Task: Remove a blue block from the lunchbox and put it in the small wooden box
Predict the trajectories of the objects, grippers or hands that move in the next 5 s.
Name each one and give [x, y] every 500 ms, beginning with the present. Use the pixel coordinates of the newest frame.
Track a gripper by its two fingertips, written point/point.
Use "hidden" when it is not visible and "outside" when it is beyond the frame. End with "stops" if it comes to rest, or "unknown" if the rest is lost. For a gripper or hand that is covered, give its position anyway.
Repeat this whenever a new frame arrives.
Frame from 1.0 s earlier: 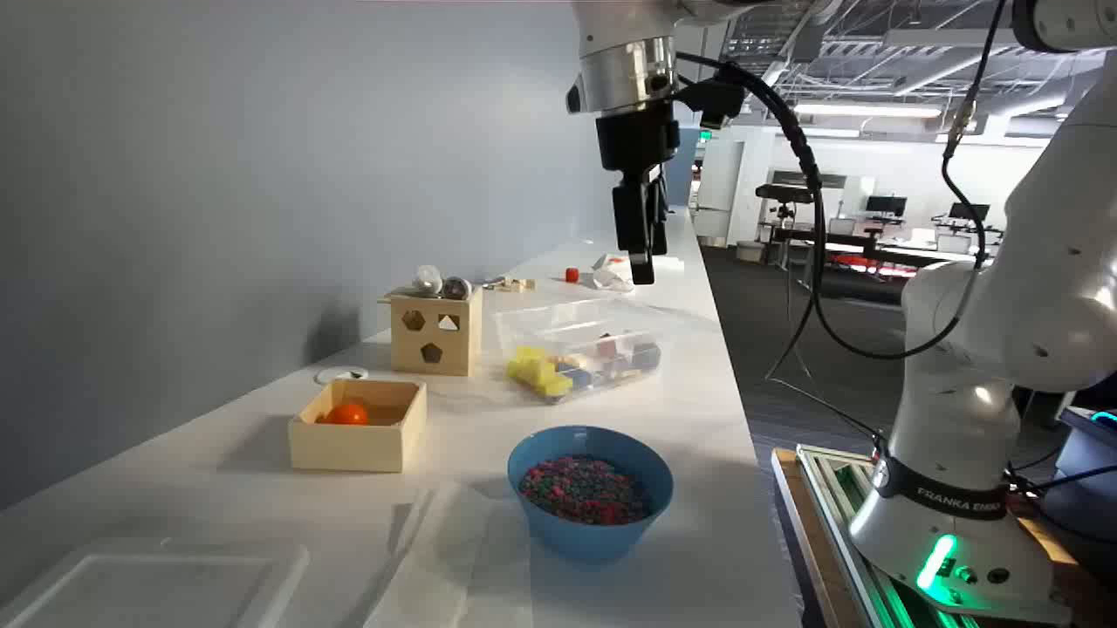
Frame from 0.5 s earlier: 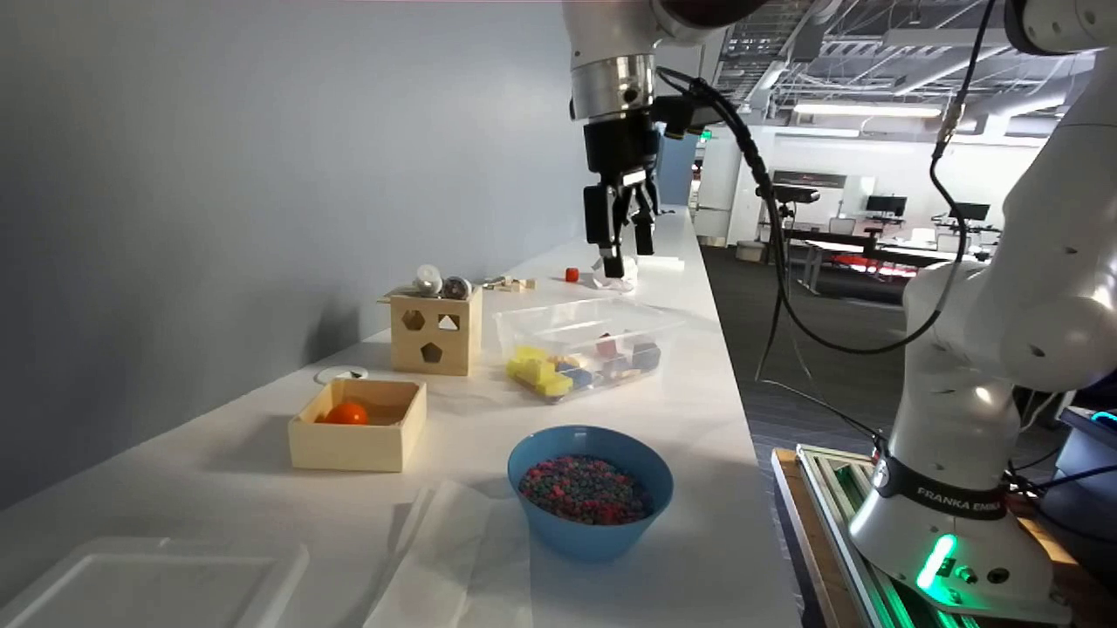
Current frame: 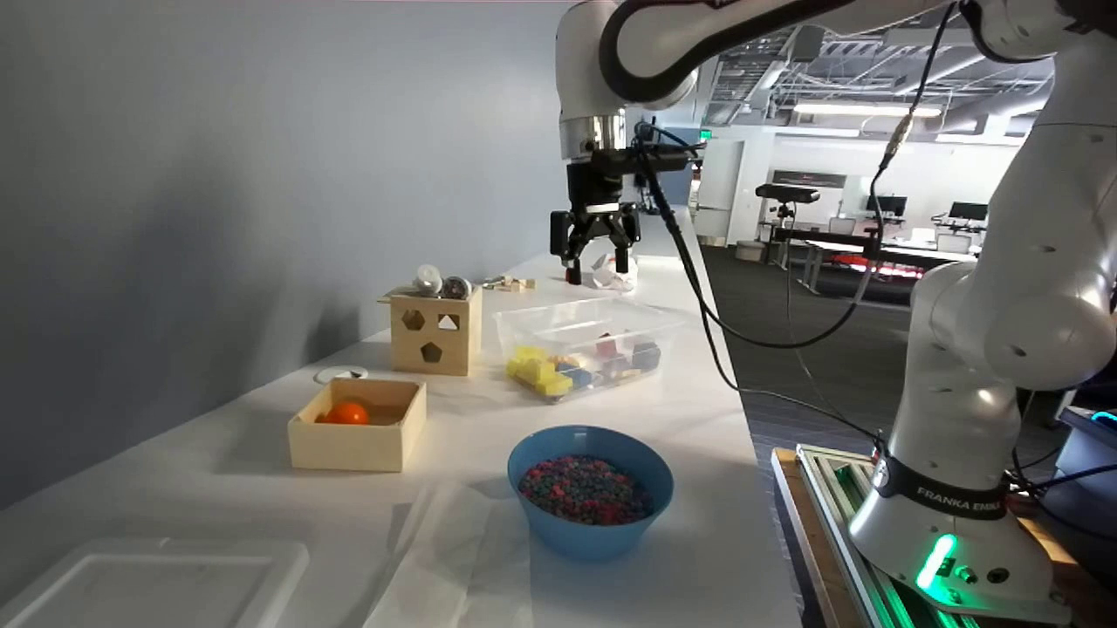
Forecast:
blue block: [574, 375] [574, 375] [574, 375] [574, 375] [574, 375] [574, 375] [574, 375] [574, 375] [576, 363] [575, 330] [541, 302]
gripper: [620, 273]/[576, 284] [627, 288]/[585, 301] [626, 294]/[585, 308] [608, 316]/[569, 329] [609, 334]/[572, 350] [620, 339]/[582, 356] [601, 352]/[562, 365] [585, 368]/[561, 376] [585, 365]/[571, 369] [586, 329]/[572, 331] [558, 295]/[544, 295]

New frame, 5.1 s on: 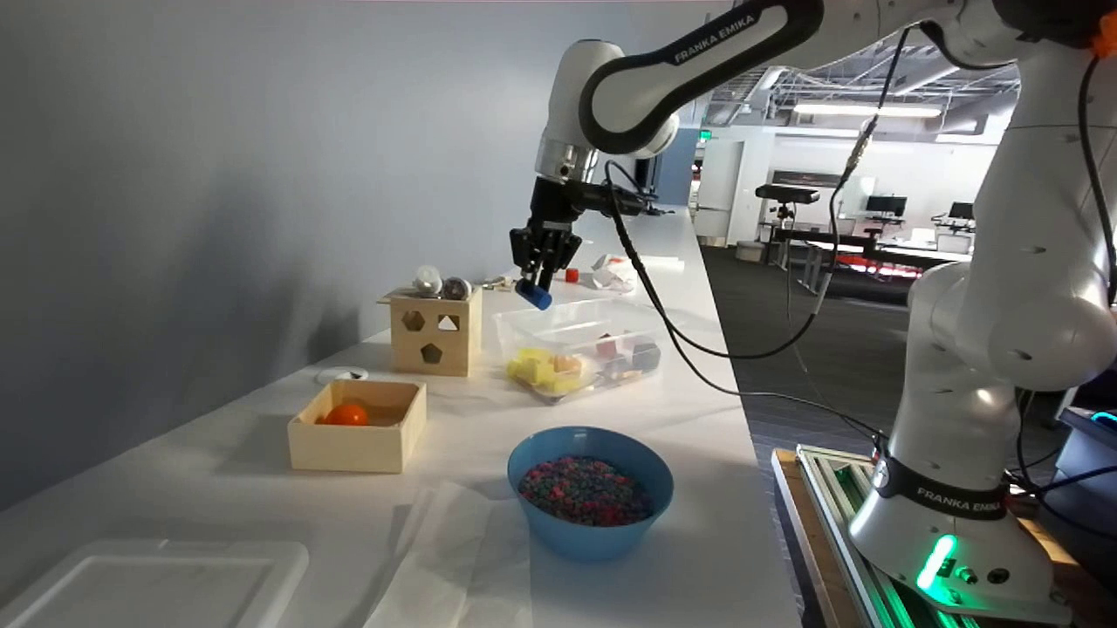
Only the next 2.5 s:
blue block: [532, 295] [492, 307] [454, 317] [433, 325] [421, 347] [394, 375]
gripper: [542, 292]/[528, 292] [498, 301]/[486, 308] [453, 309]/[447, 318] [438, 322]/[439, 331] [429, 331]/[431, 340] [396, 377]/[398, 386]

